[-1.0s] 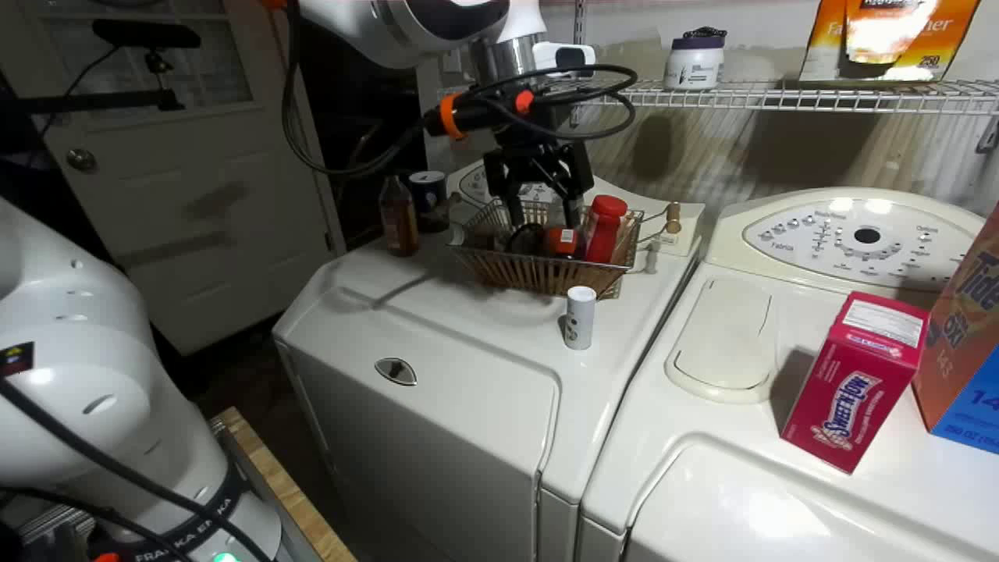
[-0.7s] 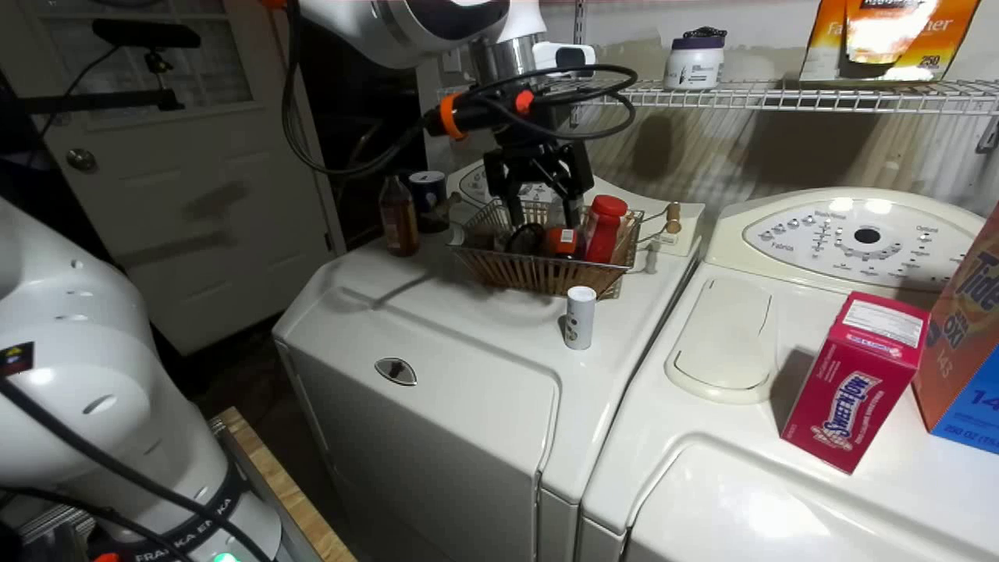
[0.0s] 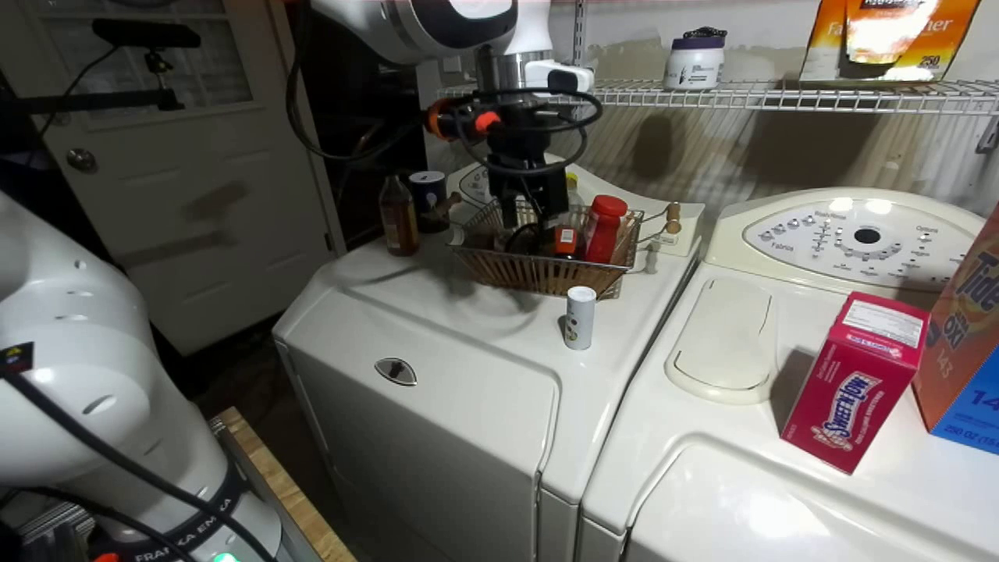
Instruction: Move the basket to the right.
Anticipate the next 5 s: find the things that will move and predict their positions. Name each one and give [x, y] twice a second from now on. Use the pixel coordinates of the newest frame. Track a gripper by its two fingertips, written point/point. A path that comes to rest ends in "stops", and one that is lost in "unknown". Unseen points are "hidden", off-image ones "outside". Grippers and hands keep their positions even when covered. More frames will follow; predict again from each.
wire basket with wooden handles: [549, 250] [549, 250] [549, 250] [549, 250] [549, 250] [549, 250] [549, 250] [554, 250] [564, 250] [585, 242] [619, 228]
red plastic jar: [601, 233] [601, 233] [601, 233] [601, 233] [601, 233] [601, 233] [601, 233] [605, 234] [616, 236] [639, 229] [677, 215]
clear bottle with yellow cap: [565, 223] [565, 223] [565, 223] [565, 223] [565, 223] [565, 223] [565, 223] [568, 224] [578, 225] [598, 216] [633, 200]
dark bottle with white cap: [487, 240] [487, 240] [487, 240] [487, 240] [487, 240] [487, 240] [487, 240] [490, 238] [499, 235] [516, 224] [545, 206]
gripper: [548, 244]/[515, 228] [575, 256]/[557, 228] [576, 259]/[561, 229] [548, 269]/[550, 234] [569, 281]/[578, 245] [576, 285]/[581, 267] [577, 284]/[578, 281] [577, 282]/[579, 279] [581, 282]/[582, 279] [602, 273]/[603, 270] [636, 259]/[638, 256]

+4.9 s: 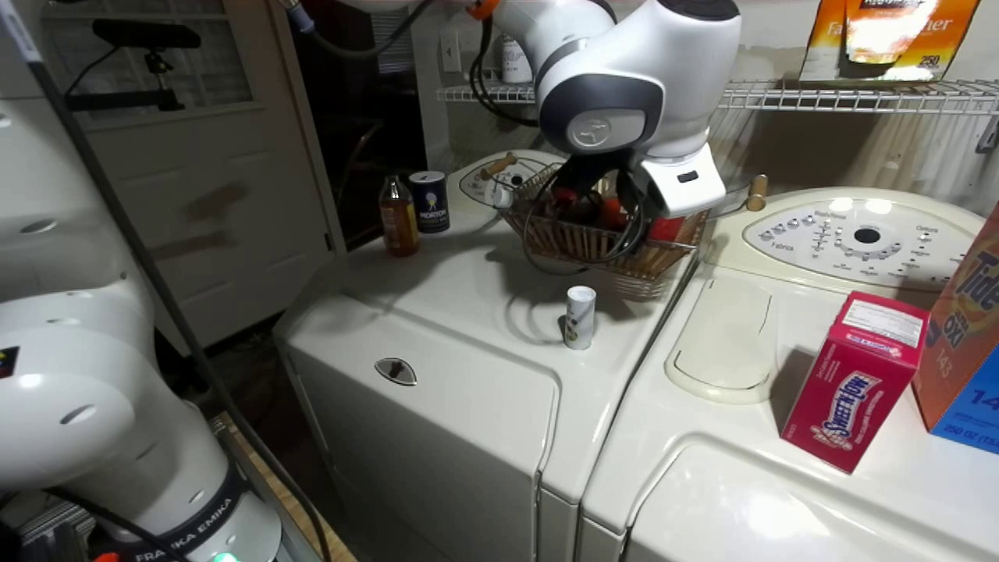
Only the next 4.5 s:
wire basket with wooden handles: [610, 228] [672, 233] [710, 267] [724, 271] [738, 275] [751, 279] stops
red plastic jar: [668, 214] [735, 227] [787, 256] [801, 260] [814, 263] [827, 267] [822, 265] stops
clear bottle with yellow cap: [624, 200] [685, 205] [729, 237] [743, 241] [757, 245] [769, 248] stops
dark bottle with white cap: [539, 206] [589, 206] [627, 229] [639, 235] [651, 241] [662, 247] stops
gripper: [631, 260]/[632, 256] [688, 273]/[690, 270] [715, 295]/[718, 292] [728, 300]/[732, 298] [747, 311]/[751, 307] [753, 307]/[760, 301] [772, 230]/[795, 196] [672, 180]/[680, 137] [562, 161]/[553, 130] [490, 148]/[471, 127]

